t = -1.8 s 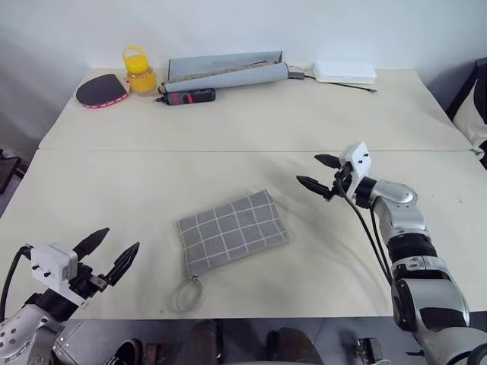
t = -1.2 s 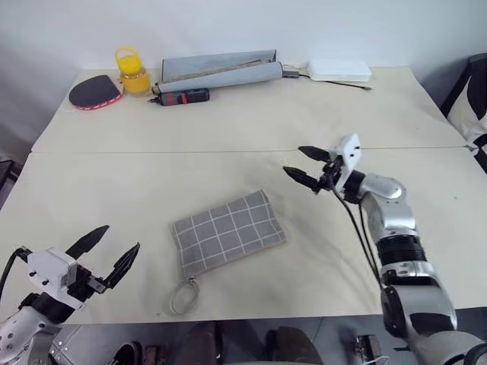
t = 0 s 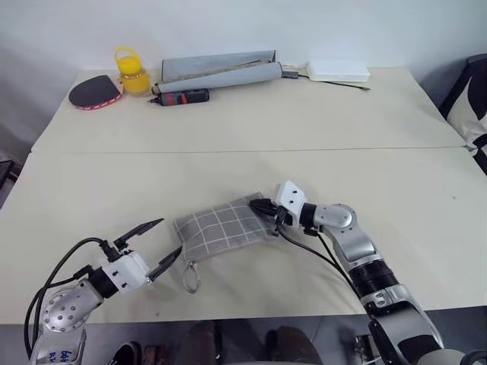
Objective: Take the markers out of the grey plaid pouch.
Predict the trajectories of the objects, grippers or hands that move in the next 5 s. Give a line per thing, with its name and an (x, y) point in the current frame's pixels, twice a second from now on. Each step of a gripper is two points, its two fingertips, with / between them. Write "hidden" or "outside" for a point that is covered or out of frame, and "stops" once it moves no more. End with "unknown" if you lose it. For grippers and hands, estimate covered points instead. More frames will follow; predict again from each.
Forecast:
grey plaid pouch: (225, 227) (224, 228) (225, 228) (225, 229) (225, 228) (224, 225) (233, 199) (244, 190) (243, 196) (240, 205) (237, 207)
left gripper: (164, 218)/(183, 246) (167, 233)/(177, 249) (172, 231)/(180, 247) (176, 233)/(181, 251) (185, 235)/(185, 252) (189, 233)/(185, 242) (201, 211)/(199, 217) (214, 202)/(212, 208) (212, 209)/(209, 216) (207, 220)/(204, 227) (200, 223)/(198, 229)
right gripper: (250, 202)/(250, 205) (249, 203)/(249, 206) (249, 204)/(249, 207) (250, 204)/(250, 207) (250, 204)/(250, 207) (250, 204)/(250, 207) (258, 175)/(252, 195) (244, 218)/(238, 240) (252, 225)/(248, 240) (267, 217)/(265, 224) (275, 207)/(274, 210)

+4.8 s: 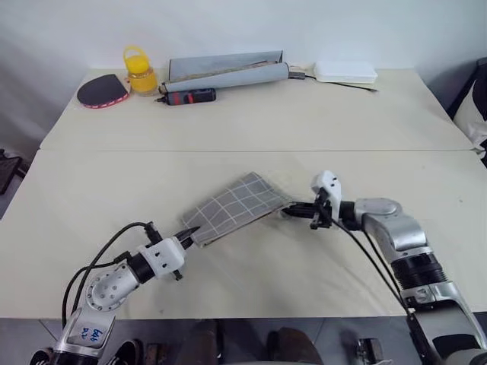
grey plaid pouch: (237, 209) (237, 203) (237, 196) (237, 193) (242, 197) (248, 198) (255, 195) (268, 192) (272, 194) (272, 188) (274, 199)
left gripper: (201, 227)/(198, 233) (200, 217)/(198, 223) (199, 207)/(198, 213) (200, 201)/(200, 207) (211, 203)/(210, 209) (217, 203)/(216, 209) (222, 204)/(223, 210) (237, 210)/(239, 215) (244, 215)/(246, 219) (240, 207)/(243, 211) (244, 215)/(247, 218)
right gripper: (282, 208)/(282, 211) (264, 206)/(263, 209) (245, 204)/(244, 207) (233, 204)/(233, 207) (230, 203)/(230, 208) (231, 199)/(232, 206) (237, 196)/(239, 205) (246, 194)/(248, 204) (252, 197)/(255, 208) (254, 191)/(258, 204) (268, 192)/(270, 199)

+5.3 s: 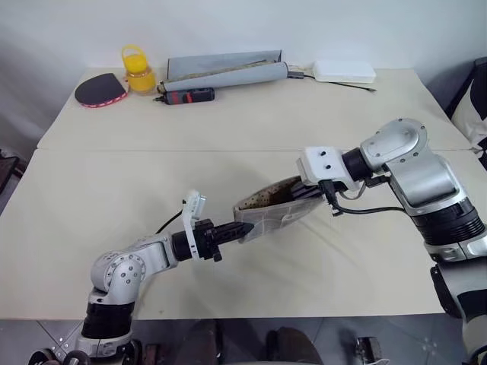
grey plaid pouch: (279, 208) (283, 207) (289, 208) (287, 204) (285, 200) (278, 194) (253, 180) (252, 176) (256, 177) (259, 181) (269, 191)
green highlighter: hidden hidden hidden hidden hidden (274, 173) (314, 173) (323, 194) (321, 198) stops
left gripper: (251, 223)/(254, 226) (253, 214)/(257, 218) (258, 217)/(262, 221) (255, 214)/(259, 218) (253, 211)/(256, 215) (245, 206)/(249, 210) (225, 201)/(229, 204) (225, 199)/(229, 202) (230, 199)/(233, 202) (233, 199)/(237, 202) (243, 207)/(247, 211)
right gripper: (276, 194)/(278, 201) (272, 200)/(276, 211) (271, 208)/(275, 220) (271, 198)/(275, 213) (272, 189)/(275, 206) (268, 159)/(268, 180) (307, 164)/(305, 180) (315, 186)/(315, 204) (285, 164)/(285, 177) (257, 160)/(257, 167) (262, 187)/(265, 193)

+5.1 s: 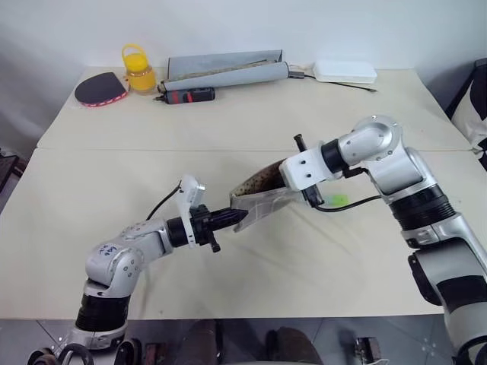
grey plaid pouch: (270, 192) (267, 198) (265, 200) (262, 201) (260, 201) (267, 206) (272, 211) (275, 214) (277, 213) (267, 189) (254, 177)
green highlighter: (320, 198) (318, 198) (317, 198) (316, 199) (316, 200) (324, 202) (325, 203) stops
black marker with red cap: hidden hidden hidden hidden hidden hidden hidden hidden hidden (268, 188) (263, 169)
left gripper: (244, 208)/(248, 212) (242, 216)/(245, 219) (239, 215)/(242, 219) (237, 214)/(240, 217) (236, 214)/(240, 217) (238, 217)/(242, 220) (243, 223)/(247, 226) (245, 225)/(249, 229) (243, 223)/(247, 226) (233, 204)/(237, 207) (215, 190)/(220, 193)
right gripper: (263, 190)/(266, 197) (252, 205)/(256, 214) (245, 203)/(250, 215) (240, 202)/(246, 215) (239, 204)/(245, 216) (245, 207)/(250, 219) (250, 211)/(256, 222) (250, 217)/(255, 228) (254, 213)/(258, 223) (273, 183)/(274, 192) (270, 163)/(268, 177)

